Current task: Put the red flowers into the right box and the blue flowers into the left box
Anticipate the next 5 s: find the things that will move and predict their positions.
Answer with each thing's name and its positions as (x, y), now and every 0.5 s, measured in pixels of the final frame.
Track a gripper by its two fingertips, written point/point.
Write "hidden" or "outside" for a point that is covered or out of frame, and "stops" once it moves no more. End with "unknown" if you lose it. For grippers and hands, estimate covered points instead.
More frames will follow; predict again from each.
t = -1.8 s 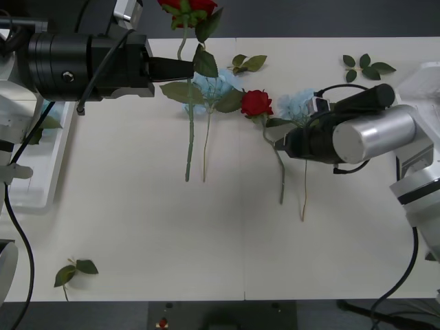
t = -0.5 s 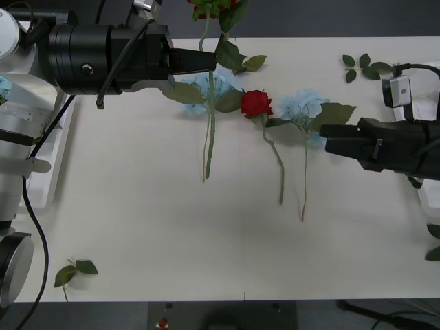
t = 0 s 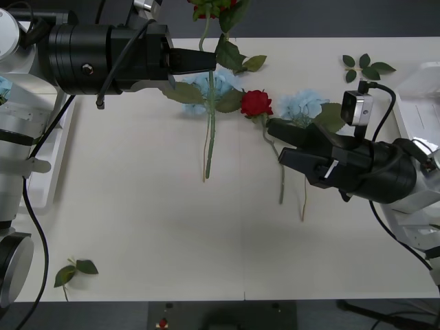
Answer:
red rose with leaves: (214, 56) (214, 56) (216, 57) (218, 58) (220, 58) (242, 48) (310, 39) (377, 51) hidden hidden hidden
robot's left gripper: (214, 60)/(214, 60) (214, 60)/(214, 60) (214, 60)/(214, 60) (214, 60)/(214, 60) (215, 56)/(214, 62) (216, 50)/(213, 67) (215, 50)/(213, 67) (191, 68)/(179, 75) (173, 104)/(149, 96) (182, 134)/(151, 124) (202, 135)/(166, 127)
robot's right gripper: (278, 151)/(268, 127) (225, 154)/(223, 131) (161, 137)/(172, 120) (168, 124)/(169, 123) (168, 124)/(169, 123) (180, 115)/(180, 115) (260, 105)/(260, 105) (377, 112)/(377, 112) outside outside outside

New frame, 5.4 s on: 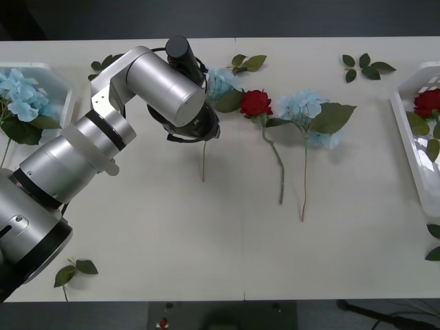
blue hydrangea: (206, 109) (206, 109) (206, 109) (206, 109) (206, 109) (212, 99) (203, 75) (146, 48) (56, 39) (8, 57) (3, 82)
blue hydrangea: (309, 133) (309, 133) (309, 133) (309, 133) (309, 133) (309, 133) (307, 134) (303, 129) (308, 91) (275, 59) (208, 54)
robot's left gripper: (217, 133)/(182, 125) (222, 138)/(189, 129) (224, 144)/(192, 133) (223, 148)/(192, 137) (214, 144)/(194, 138) (208, 139)/(207, 138) (205, 111)/(205, 111) (155, 91)/(155, 91) (63, 84)/(62, 84) outside outside
robot's right gripper: outside outside (390, 142)/(419, 146) (317, 136)/(347, 143) (281, 142)/(313, 142) (283, 144)/(313, 144) (293, 149)/(303, 148) (297, 146)/(297, 146) (303, 107)/(303, 107) (268, 73)/(268, 73) (199, 74)/(199, 74)

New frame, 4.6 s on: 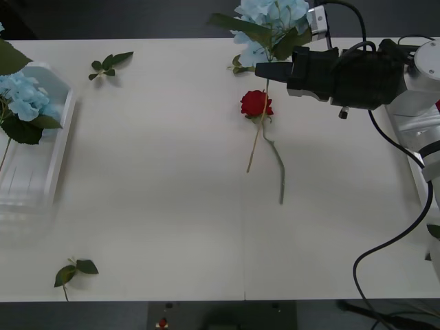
blue hydrangea: (1, 62) (4, 87) (4, 106) (3, 111) stops
blue hydrangea: (267, 54) (193, 54) (133, 56) (110, 59) (111, 56) (111, 56) (111, 56) (111, 56) (110, 56) (113, 56) (103, 50)
robot's left gripper: outside outside outside outside outside (26, 150)/(27, 136) (60, 157)/(80, 146) (112, 152)/(127, 141) (121, 148)/(125, 145) (123, 146)/(123, 146) (122, 146)/(122, 146)
robot's right gripper: (256, 68)/(257, 68) (186, 66)/(186, 66) (108, 70)/(108, 70) (100, 75)/(101, 75) (100, 74)/(100, 74) (100, 74)/(100, 74) (100, 74)/(100, 74) (100, 74)/(100, 74) (100, 74)/(100, 74) (100, 74)/(101, 74) (89, 72)/(110, 74)

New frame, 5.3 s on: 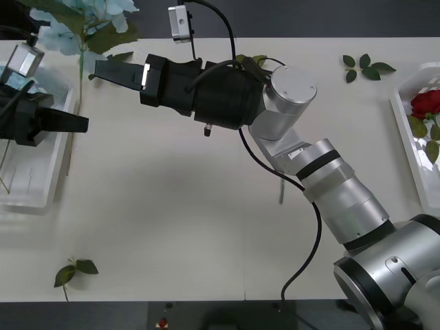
blue hydrangea: (80, 41) (10, 31) (6, 58) (3, 84) (2, 100) (3, 107) (3, 107) (3, 107) (3, 107) hidden hidden
robot's left gripper: (88, 126)/(88, 126) (8, 103)/(8, 103) outside outside outside outside outside outside (6, 135)/(3, 104) (84, 152)/(92, 116) (114, 131)/(115, 96)
robot's right gripper: (94, 63)/(116, 67) (192, 113)/(207, 106) (314, 108)/(338, 98) (309, 113)/(339, 96) (285, 125)/(314, 108) (272, 131)/(300, 114) (262, 139)/(291, 124) (264, 142)/(290, 129) (251, 142)/(276, 129) (250, 142)/(272, 131) (250, 140)/(270, 130)

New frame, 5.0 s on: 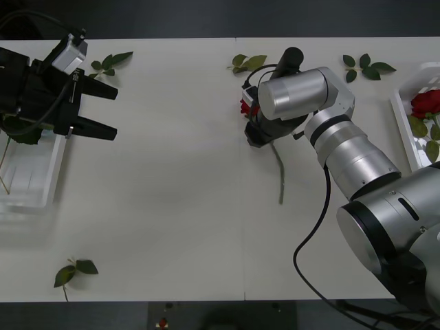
red rose with bare stem: (264, 133) (264, 133) (262, 134) (258, 134) (329, 104) (393, 77) hidden hidden hidden hidden hidden
robot's left gripper: (114, 131)/(115, 96) (106, 134)/(107, 100) (91, 127)/(95, 95) stops
robot's right gripper: (250, 140)/(270, 130) (254, 139)/(265, 133) (257, 138)/(261, 135) (258, 136)/(259, 136) (306, 99)/(307, 99) (438, 71)/(438, 71) outside outside outside outside (365, 100)/(391, 94)

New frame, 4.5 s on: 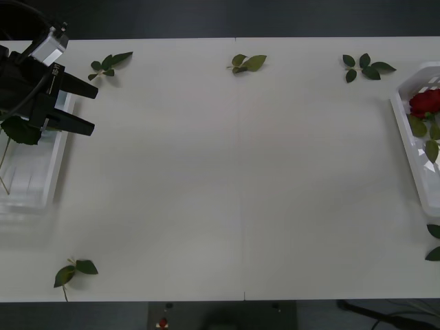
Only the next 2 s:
robot's right gripper: outside (365, 100)/(391, 94) (318, 93)/(318, 82) (240, 111)/(236, 89) (189, 127)/(193, 101)

